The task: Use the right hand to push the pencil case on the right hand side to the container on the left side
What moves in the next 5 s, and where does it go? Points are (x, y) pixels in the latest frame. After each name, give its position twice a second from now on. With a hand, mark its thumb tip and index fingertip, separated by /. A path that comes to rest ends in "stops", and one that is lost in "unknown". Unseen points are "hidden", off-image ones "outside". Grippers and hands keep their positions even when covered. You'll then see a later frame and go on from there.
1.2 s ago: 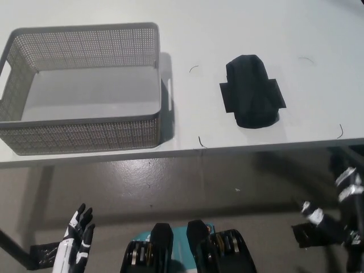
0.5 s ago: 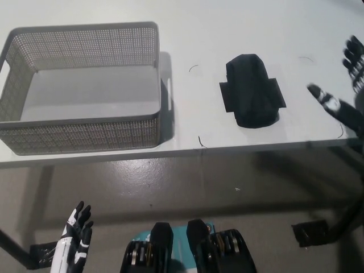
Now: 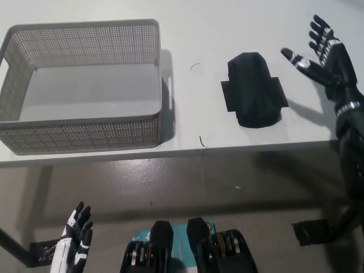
black pencil case: (253, 91) (253, 91) (253, 91) (251, 91) (242, 92) (222, 94) (200, 99) (184, 102) (177, 104) (180, 104) (185, 104)
left robot hand: (91, 223)/(81, 203) (90, 221)/(81, 201) (89, 221)/(78, 202) (87, 223)/(78, 198) (86, 227)/(77, 195) (85, 224)/(78, 192) (84, 223)/(77, 190) (84, 223)/(77, 189) (81, 221)/(76, 188) (81, 220)/(76, 186) (80, 219)/(76, 185)
right robot hand: (282, 51)/(316, 16) (269, 31)/(297, 9) (260, 55)/(287, 36) (255, 74)/(277, 54) (236, 77)/(260, 61) (217, 77)/(239, 61) (198, 78)/(217, 65) (181, 82)/(201, 70) (175, 83)/(194, 74) (167, 94)/(189, 72) (184, 87)/(210, 47)

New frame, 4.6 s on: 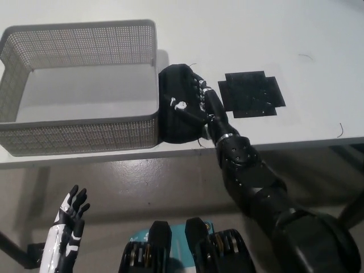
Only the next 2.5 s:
left robot hand: (81, 220)/(76, 186) (80, 218)/(76, 184) (80, 218)/(76, 184) (81, 219)/(77, 185) (78, 214)/(75, 180) (64, 209)/(64, 173)
right robot hand: (165, 97)/(188, 71) (189, 85)/(216, 41) (191, 68)/(221, 17) (216, 141)/(252, 91) (289, 222)/(329, 158) (286, 224)/(321, 169)

